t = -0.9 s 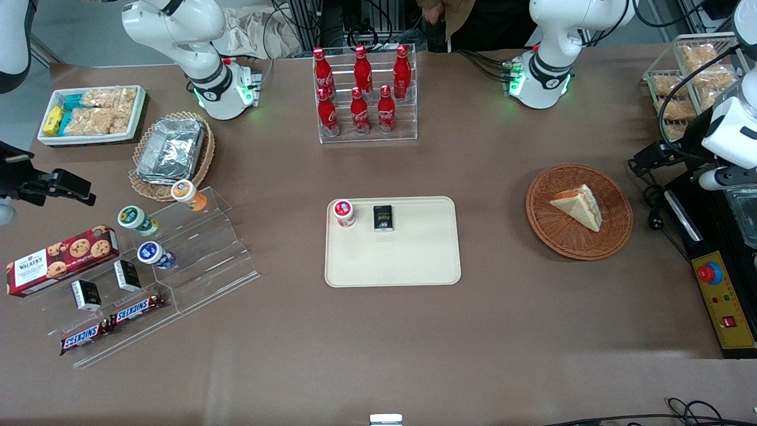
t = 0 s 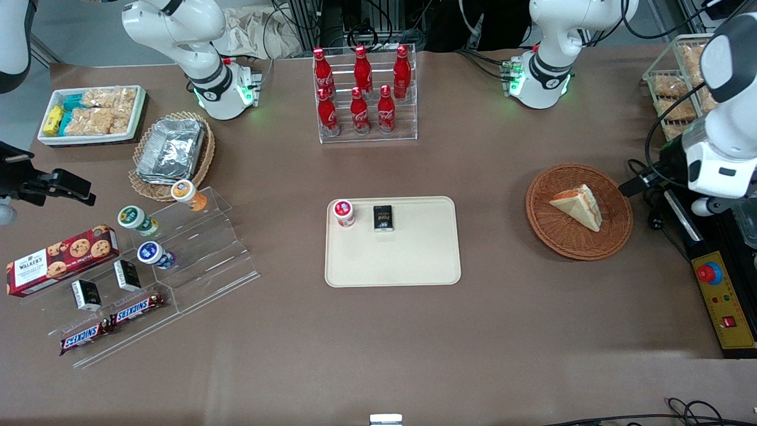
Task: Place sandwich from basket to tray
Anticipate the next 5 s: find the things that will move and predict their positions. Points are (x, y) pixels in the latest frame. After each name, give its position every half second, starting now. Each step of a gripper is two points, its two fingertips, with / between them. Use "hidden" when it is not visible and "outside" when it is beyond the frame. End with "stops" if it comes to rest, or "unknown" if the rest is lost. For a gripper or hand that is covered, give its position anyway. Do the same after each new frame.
triangular sandwich: (578, 206) (578, 206) (578, 206) (578, 206) (578, 206) (580, 205) (579, 201) (539, 210) (483, 231) (453, 240) (445, 243)
gripper: (623, 193)/(657, 172) (597, 205)/(620, 182) (582, 205)/(601, 183) (581, 206)/(598, 184) (576, 207)/(588, 192) (575, 202)/(582, 195) (580, 189)/(587, 185) (536, 193)/(544, 190) (470, 215)/(478, 215) (444, 229)/(451, 230) (434, 233)/(455, 233)

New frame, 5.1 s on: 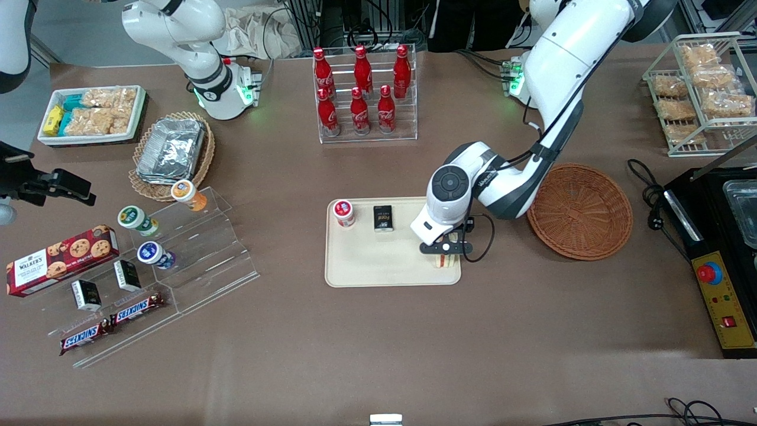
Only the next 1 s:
gripper: (433, 233)/(456, 233) (430, 238)/(463, 236) (488, 220)/(527, 208)

